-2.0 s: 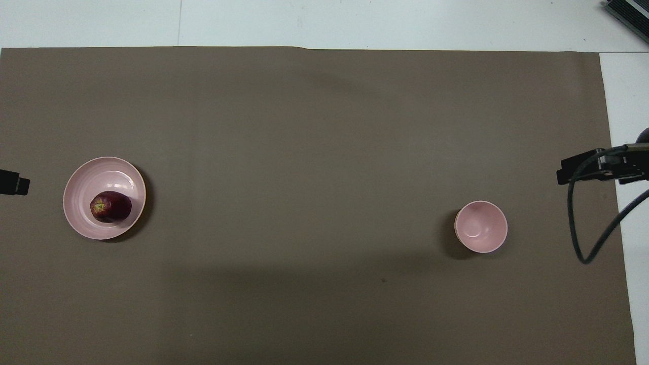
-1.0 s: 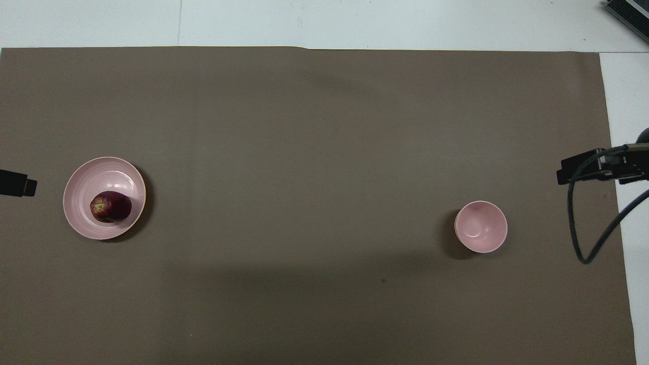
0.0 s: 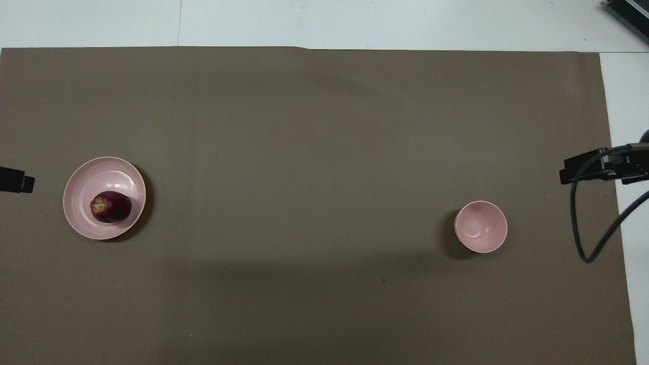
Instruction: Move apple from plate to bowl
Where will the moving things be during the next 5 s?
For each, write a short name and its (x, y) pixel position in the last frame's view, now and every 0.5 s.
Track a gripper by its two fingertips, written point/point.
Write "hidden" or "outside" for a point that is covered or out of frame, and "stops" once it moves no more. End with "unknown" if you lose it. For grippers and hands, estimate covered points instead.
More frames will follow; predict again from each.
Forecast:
dark red apple: (111, 207) (111, 207) (111, 207) (111, 207) (111, 207) (114, 199) (126, 181) (222, 161) (266, 163) (299, 165) (312, 166)
robot's left gripper: (37, 179)/outside (67, 185)/(15, 181) (92, 186)/(46, 184) (113, 195)/(72, 194) (112, 197)/(87, 197) (107, 184)/(81, 183) (160, 160)/(139, 164) (226, 142)/(210, 150) (277, 150)/(261, 158) (291, 150)/(274, 159) (306, 155)/(288, 164)
robot's right gripper: (630, 181)/(572, 179) (628, 186)/(570, 185) (615, 192)/(557, 190) (571, 193)/(516, 188) (555, 194)/(500, 190) (531, 199)/(481, 188) (461, 204)/(420, 179) (381, 202)/(355, 161) (349, 196)/(330, 151) (332, 192)/(317, 146) (332, 178)/(317, 131)

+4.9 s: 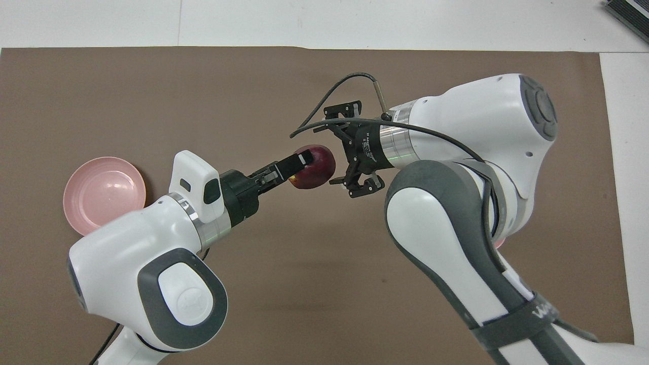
dark red apple: (312, 166) (311, 166) (312, 166) (319, 164) (347, 164) (405, 168) (464, 187) (475, 212) (479, 227) stops
robot's left gripper: (305, 154)/(288, 163) (305, 154)/(288, 163) (305, 154)/(288, 163) (289, 141)/(265, 158) (255, 151)/(224, 158) (171, 152)/(122, 143) (81, 156)/(20, 152) (48, 172)/outside (30, 172)/outside stops
robot's right gripper: (333, 180)/(318, 133) (320, 187)/(303, 142) (319, 182)/(305, 148) (323, 179)/(310, 146) (364, 175)/(347, 146) (421, 173)/(399, 150) (474, 184)/(447, 169) (489, 211)/(463, 203) (496, 222)/(468, 215) (537, 192)/(497, 189) (598, 181)/(548, 178)

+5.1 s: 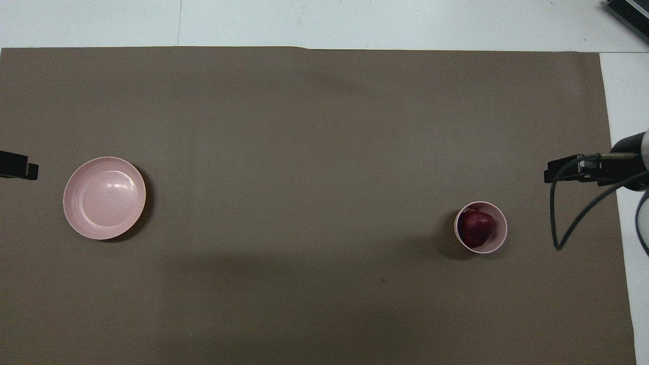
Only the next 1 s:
robot's right gripper: (597, 184)/(545, 180) (618, 197)/(559, 192) (620, 203)/(560, 199)

